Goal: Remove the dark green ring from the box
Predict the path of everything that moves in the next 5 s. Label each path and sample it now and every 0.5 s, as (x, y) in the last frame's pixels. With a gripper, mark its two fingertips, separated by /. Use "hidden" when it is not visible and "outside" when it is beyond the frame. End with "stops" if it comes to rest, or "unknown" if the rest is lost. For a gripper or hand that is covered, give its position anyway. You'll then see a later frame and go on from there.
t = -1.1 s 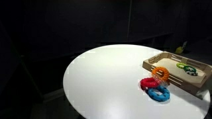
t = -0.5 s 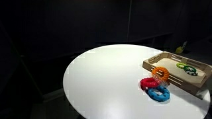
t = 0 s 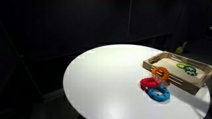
dark green ring: (190, 69) (190, 69) (190, 69) (190, 69) (190, 69) (190, 69) (190, 69) (190, 69) (189, 69) (187, 68) (185, 67)
gripper: outside/(207, 38) (207, 38)/(195, 37) (203, 46)/(190, 46) (202, 52)/(189, 54) (201, 52)/(188, 53) (199, 58)/(187, 59) (196, 63)/(184, 65) (193, 67)/(181, 68) (189, 69)/(178, 70) (184, 69)/(180, 70) (182, 68)/(180, 68)

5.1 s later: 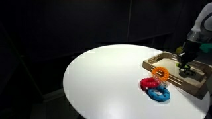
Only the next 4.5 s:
dark green ring: (185, 66) (184, 64) (183, 62) (179, 64) (178, 69) (177, 79) (176, 88) (176, 93) stops
gripper: (181, 68)/(180, 68) (181, 65)/(180, 65) (180, 63)/(179, 63) (177, 66)/(175, 66) (175, 71)/(174, 71) (176, 81)/(174, 82) (177, 82)/(173, 85) (182, 74)/(174, 80) (194, 61)/(184, 66) outside/(202, 53)

